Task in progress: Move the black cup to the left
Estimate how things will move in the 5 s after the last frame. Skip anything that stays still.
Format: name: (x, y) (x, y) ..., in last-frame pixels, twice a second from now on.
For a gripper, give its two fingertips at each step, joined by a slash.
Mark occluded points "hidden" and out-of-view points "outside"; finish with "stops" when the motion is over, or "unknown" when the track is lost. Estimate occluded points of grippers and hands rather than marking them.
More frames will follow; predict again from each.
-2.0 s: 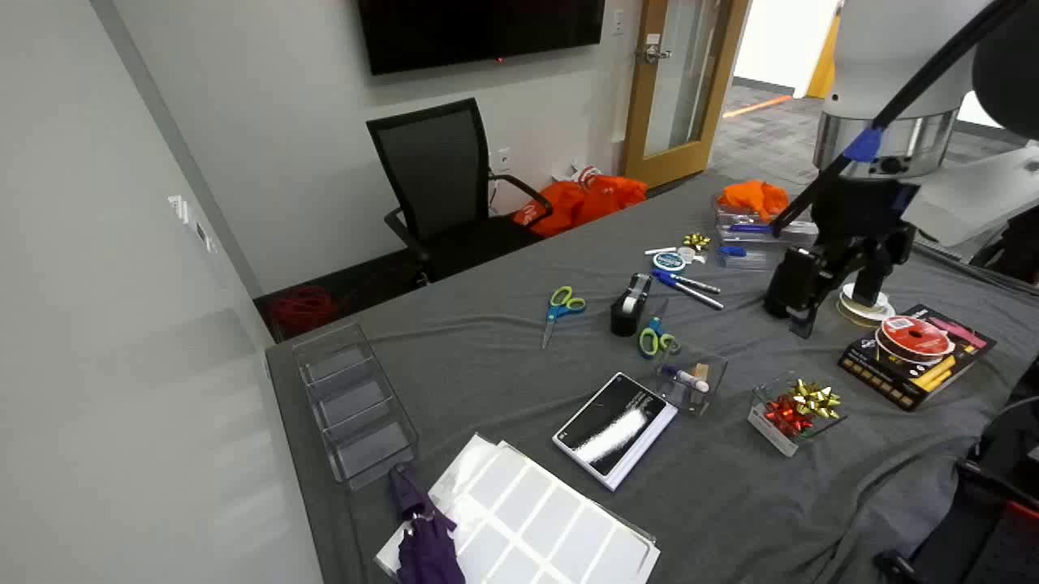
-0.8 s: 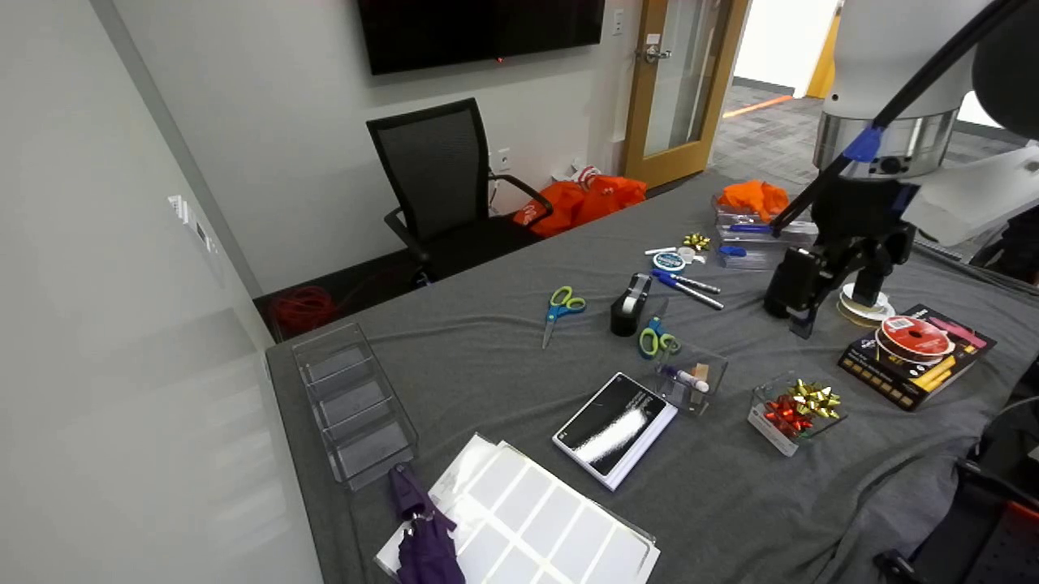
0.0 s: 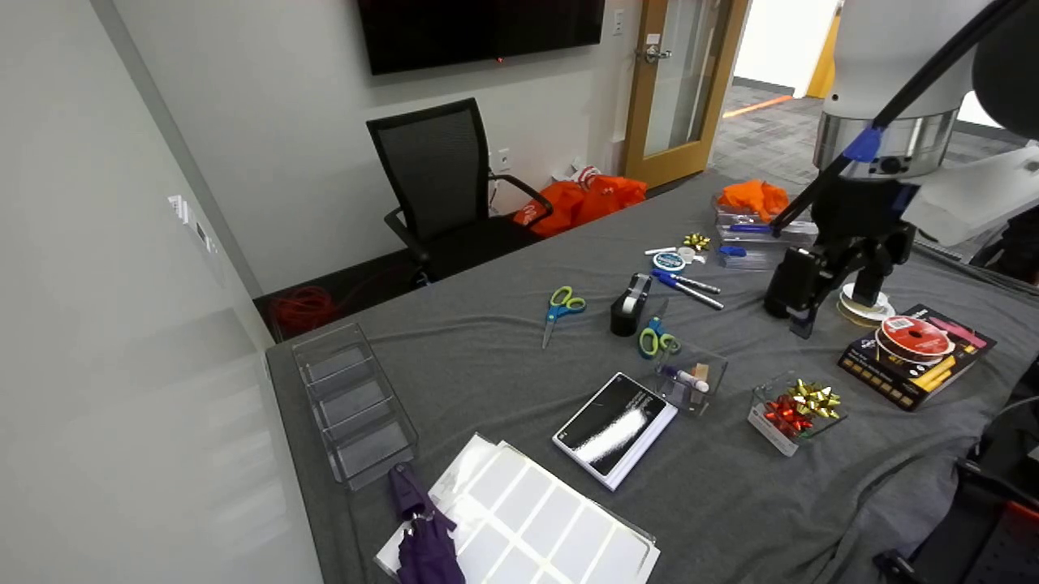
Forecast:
gripper: (856, 298)/(800, 327) (856, 298)/(800, 327) (856, 298)/(800, 327) (856, 298)/(800, 327) (856, 298)/(800, 327) (853, 294)/(797, 320) (858, 281)/(802, 303) (894, 266)/(843, 292) (888, 264)/(842, 291) (848, 258)/(802, 265) (842, 255)/(797, 260)

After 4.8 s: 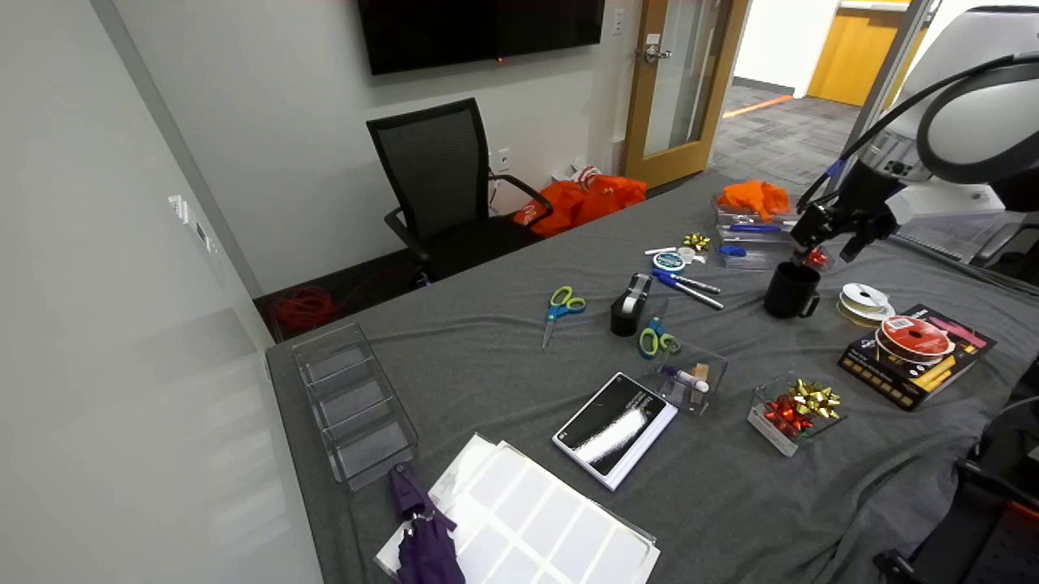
black cup: (792, 290) (792, 290) (792, 290) (792, 290) (792, 290) (792, 290) (792, 290) (790, 290) (783, 290) (767, 293) (748, 296)
gripper: (843, 255)/(798, 260) (839, 255)/(794, 260) (832, 280)/(789, 284) (838, 289)/(796, 295) (834, 285)/(793, 293) (827, 291)/(788, 299) (820, 300)/(783, 310) (807, 308)/(789, 313) (798, 311)/(792, 313) (783, 305)/(777, 306) (761, 316)/(754, 317)

